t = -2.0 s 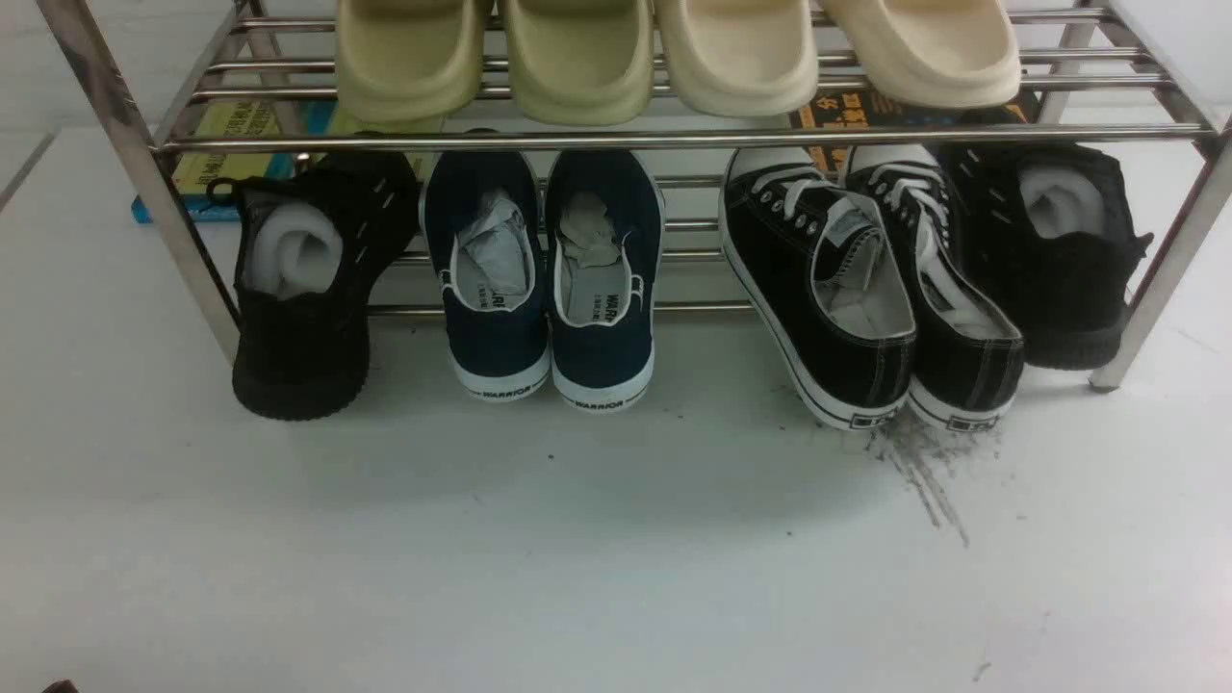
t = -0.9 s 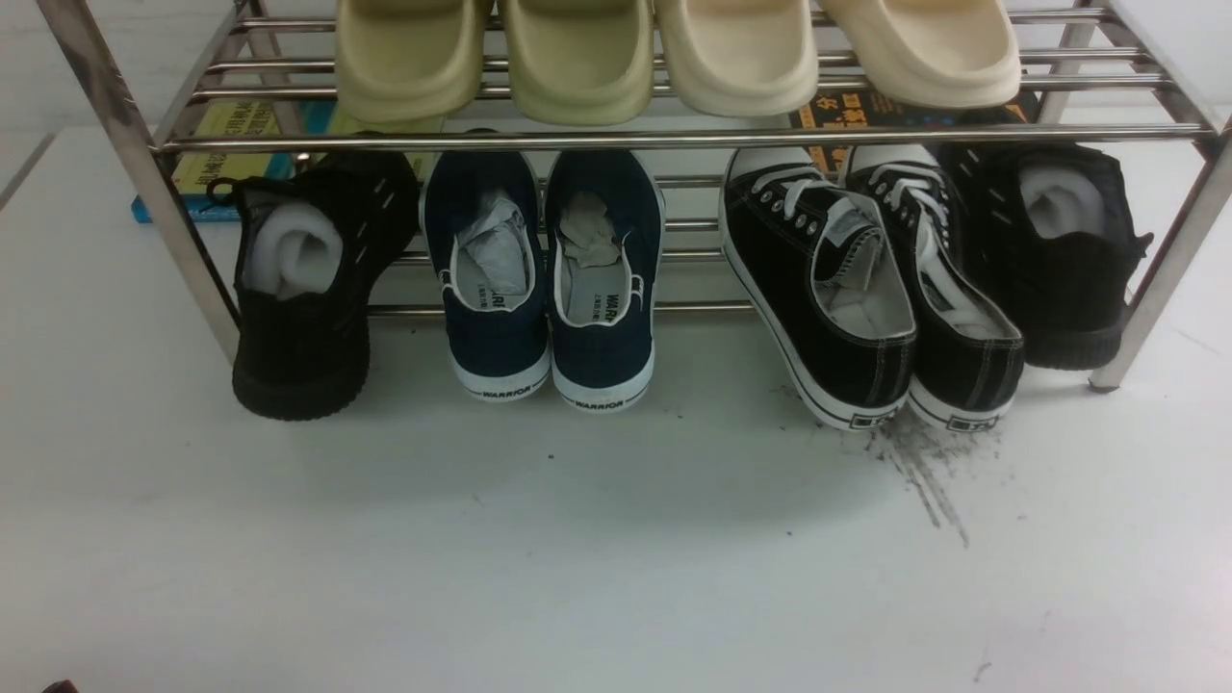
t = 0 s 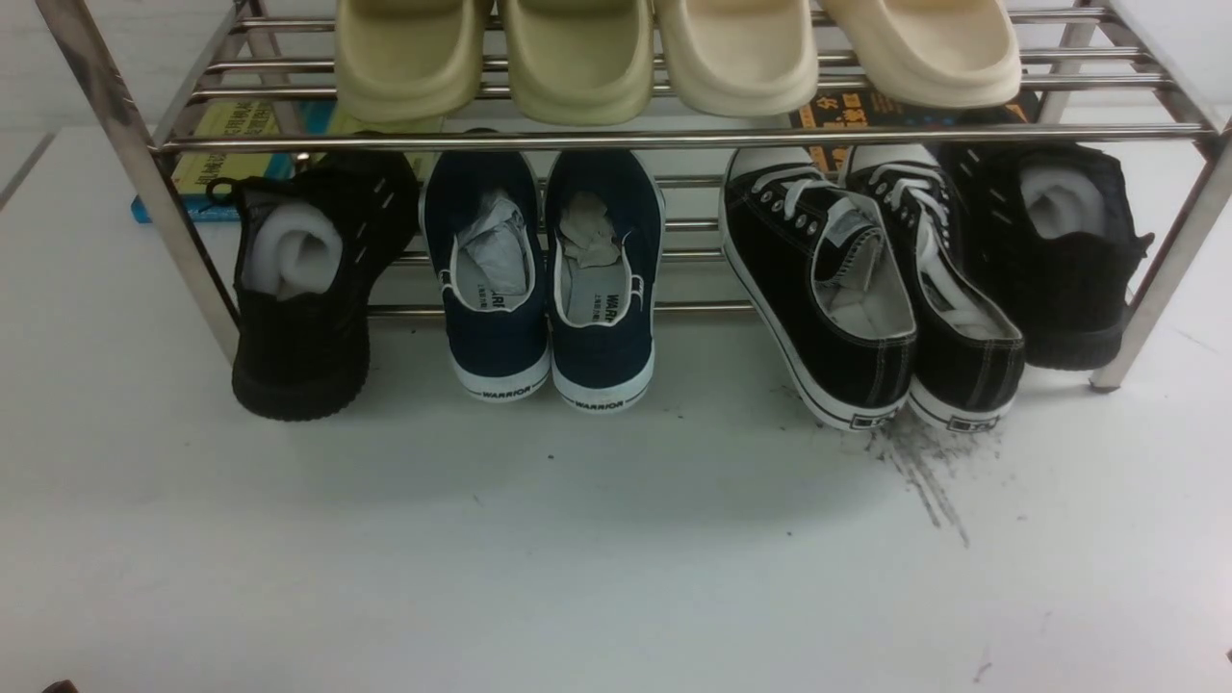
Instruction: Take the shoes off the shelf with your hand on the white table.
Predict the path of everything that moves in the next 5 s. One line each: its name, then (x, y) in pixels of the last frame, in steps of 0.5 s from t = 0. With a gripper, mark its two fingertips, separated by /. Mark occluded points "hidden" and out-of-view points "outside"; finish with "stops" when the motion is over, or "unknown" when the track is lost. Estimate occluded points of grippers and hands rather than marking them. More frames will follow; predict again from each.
black canvas sneaker with white laces: (822, 285) (822, 285) (822, 285) (822, 285) (828, 285) (837, 285) (845, 298) (941, 321) (982, 631) (752, 601) (684, 587)
robot's right gripper: outside outside (1052, 422)/(1057, 422) (790, 327)/(838, 312) (761, 325)/(810, 308) (785, 317)/(787, 316) (784, 324)/(786, 323) (875, 354)/(879, 353) outside (636, 667)/(641, 666) (568, 660)/(578, 660)

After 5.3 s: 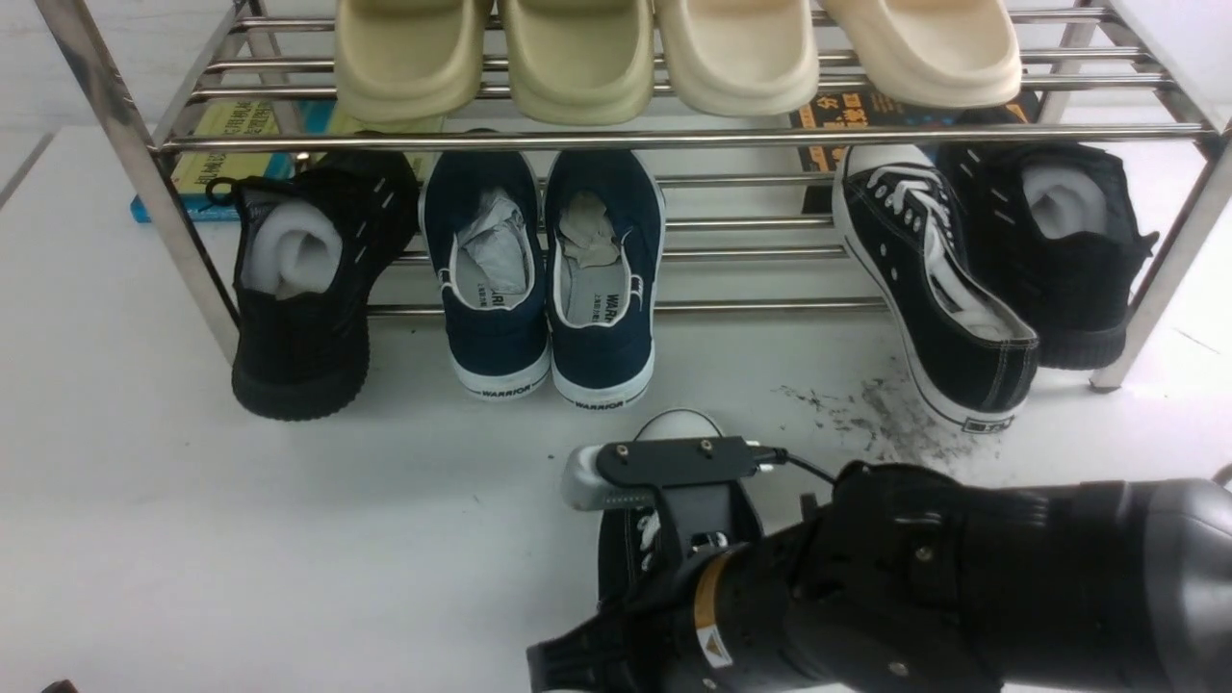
black canvas sneaker with white laces: (937, 287) (937, 287) (937, 287) (937, 287) (951, 295) (981, 372) (971, 528) (880, 571) (868, 553) (861, 555) (842, 562)
robot's right gripper: (559, 657)/(583, 656) (579, 567)/(683, 555) (916, 367)/(917, 367) (888, 306)/(939, 303) (882, 327)/(916, 320) (925, 354)/(928, 353) (917, 611)/(920, 611) (790, 629)/(794, 628) (783, 616)/(789, 616) (789, 585)/(798, 585) (754, 611)/(770, 610)

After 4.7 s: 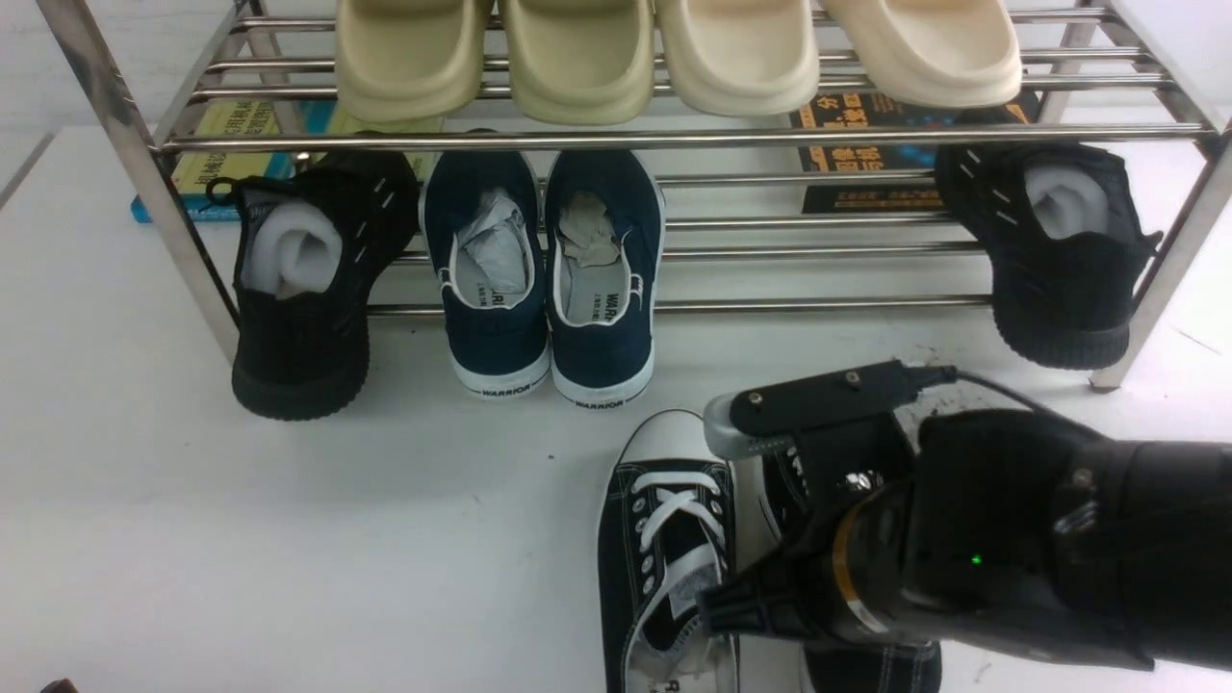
robot's right gripper: (773, 603)/(782, 602) (740, 599)/(776, 595) (955, 467)/(1036, 439) outside (1164, 623)/(1164, 623) (1165, 623)/(1165, 621) (1164, 624)/(1165, 620) (1194, 599)/(1197, 593) outside outside outside

